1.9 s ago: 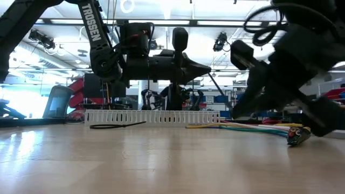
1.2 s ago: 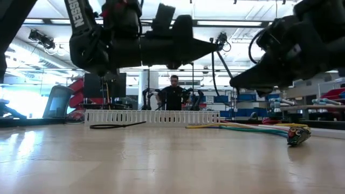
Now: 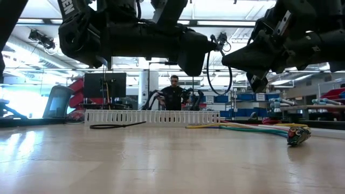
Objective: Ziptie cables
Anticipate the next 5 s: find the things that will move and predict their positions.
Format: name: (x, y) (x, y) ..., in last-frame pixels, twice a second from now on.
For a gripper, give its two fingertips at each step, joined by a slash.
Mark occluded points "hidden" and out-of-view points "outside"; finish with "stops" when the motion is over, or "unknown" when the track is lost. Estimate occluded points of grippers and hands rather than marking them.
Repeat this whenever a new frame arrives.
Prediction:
black zip tie: (219, 69) (219, 68) (218, 69) (218, 69) (217, 70) (216, 73) (209, 74) (203, 79) (205, 80) (212, 77) (213, 72)
robot's left gripper: (216, 44)/(216, 44) (213, 43)/(213, 43) (213, 46)/(213, 46) (212, 44)/(212, 44) (212, 49)/(213, 49) (214, 49)/(214, 49) (220, 61)/(220, 61) (211, 62)/(211, 62) (208, 65)/(208, 65) (212, 66)/(212, 66) (217, 62)/(217, 62)
robot's right gripper: (223, 60)/(223, 60) (224, 62)/(224, 62) (223, 59)/(223, 60) (224, 62)/(224, 62) (223, 58)/(223, 58) (217, 58)/(217, 58) (212, 58)/(212, 58) (220, 54)/(218, 60) (215, 50)/(211, 59) (204, 41)/(200, 50) (195, 44)/(195, 44)

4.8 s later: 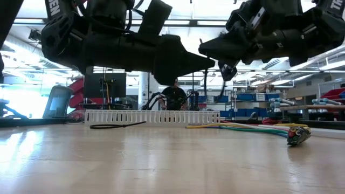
black zip tie: (213, 75) (213, 67) (185, 83) (163, 96) (158, 99) (158, 97) (171, 90) (179, 87) (184, 89) (187, 92) (188, 98)
multicolored cable bundle: (258, 130) (258, 130) (258, 130) (258, 130) (258, 130) (258, 130) (258, 130) (245, 127) (229, 116) (216, 100) (205, 109)
robot's left gripper: (214, 63)/(214, 63) (217, 62)/(217, 62) (195, 68)/(195, 68) (166, 90)/(166, 90) (164, 91)/(164, 91) (161, 92)/(161, 92) (174, 80)/(174, 80) (191, 77)/(191, 77) (188, 79)/(188, 79) (192, 81)/(192, 81) (195, 80)/(195, 80)
robot's right gripper: (199, 48)/(199, 49) (195, 43)/(194, 43) (196, 43)/(193, 50) (206, 93)/(205, 94) (262, 82)/(260, 83) (298, 97)/(292, 98) (315, 125)/(294, 121) (300, 148)/(280, 141) (230, 109)/(230, 108) (209, 86)/(208, 86) (212, 84)/(206, 83)

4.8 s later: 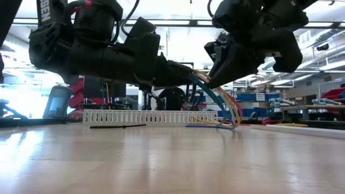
black zip tie: (191, 91) (184, 110) (180, 111) (178, 111) (178, 110) (179, 107) (181, 108) (181, 109) (184, 111) stops
multicolored cable bundle: (213, 97) (193, 127) stops
robot's left gripper: (195, 79)/(195, 79) (190, 101)/(190, 101) (185, 107)/(185, 107) (184, 106)/(184, 106) (185, 105)/(185, 105) (185, 103)/(185, 103) (184, 100)/(187, 101) (177, 91)/(180, 94) (166, 97)/(166, 95) (154, 124)/(154, 125) (163, 119)/(163, 119)
robot's right gripper: (209, 85)/(206, 85) (211, 84)/(203, 83) (193, 75)/(192, 78) (181, 78)/(180, 83) (180, 85)/(178, 90) (179, 87)/(179, 87) (179, 87)/(179, 87) (182, 91)/(182, 91) stops

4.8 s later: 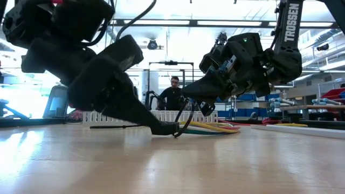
black zip tie: (184, 111) (183, 111) (182, 111) (184, 111) (185, 111) (185, 111) (185, 111) (184, 112) (182, 115) (185, 118) (189, 124)
multicolored cable bundle: (194, 128) (194, 129) (194, 129) (193, 129) (192, 129) (193, 129) (194, 129) (191, 128) (164, 107) (131, 117) (118, 111)
robot's left gripper: (159, 124)/(159, 125) (160, 124)/(161, 124) (161, 123)/(161, 123) (151, 106)/(151, 106) (158, 112)/(159, 109) (158, 122)/(159, 120) (161, 134)/(162, 135) (160, 133)/(160, 133) (117, 98)/(116, 97) (60, 113)/(58, 113) (43, 85)/(41, 84)
robot's right gripper: (183, 91)/(183, 91) (183, 90)/(183, 90) (183, 90)/(183, 90) (185, 90)/(185, 90) (185, 89)/(185, 89) (185, 90)/(185, 90) (185, 90)/(185, 90) (186, 91)/(186, 91) (189, 95)/(189, 95) (201, 101)/(201, 101) (208, 97)/(208, 97)

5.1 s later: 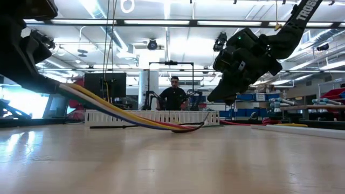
black zip tie: (190, 125) (190, 125) (190, 125) (190, 125) (188, 124) (186, 119) (184, 112) (178, 105) stops
multicolored cable bundle: (116, 109) (108, 131) stops
robot's left gripper: (39, 88)/(37, 87) (56, 84)/(46, 77) (105, 77)/(108, 71) (146, 108)/(156, 106) (158, 109)/(168, 107) (159, 108)/(169, 106) (162, 105)/(172, 102) (166, 101)/(176, 97) (166, 105)/(176, 101) (165, 101)/(175, 98) (166, 99)/(176, 95)
robot's right gripper: (208, 98)/(208, 98) (209, 96)/(209, 96) (212, 105)/(212, 105) (208, 112)/(208, 112) (196, 120)/(196, 120) (198, 115)/(198, 115) (196, 101)/(196, 101) (194, 95)/(194, 95) (192, 89)/(191, 90) (183, 81)/(181, 84) (173, 83)/(171, 86)

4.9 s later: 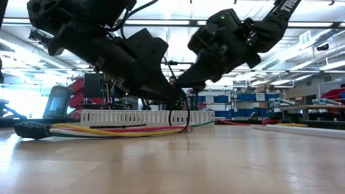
robot's left gripper: (166, 100)/(176, 96) (168, 97)/(178, 93) (178, 106)/(189, 99) (178, 99)/(190, 92) (182, 96)/(186, 94) (183, 97)/(184, 96) (182, 102)/(183, 102) (185, 98)/(186, 97) (185, 97)/(186, 97) (187, 95)/(188, 94) (188, 92)/(189, 92)
robot's right gripper: (177, 80)/(175, 83) (167, 83)/(167, 83) (168, 82)/(168, 82) (168, 82)/(168, 82) (167, 81)/(167, 81) (162, 69)/(162, 69) (163, 39)/(163, 39) (190, 71)/(190, 71) (192, 68)/(192, 68) (181, 72)/(181, 74) (179, 75)/(178, 78)

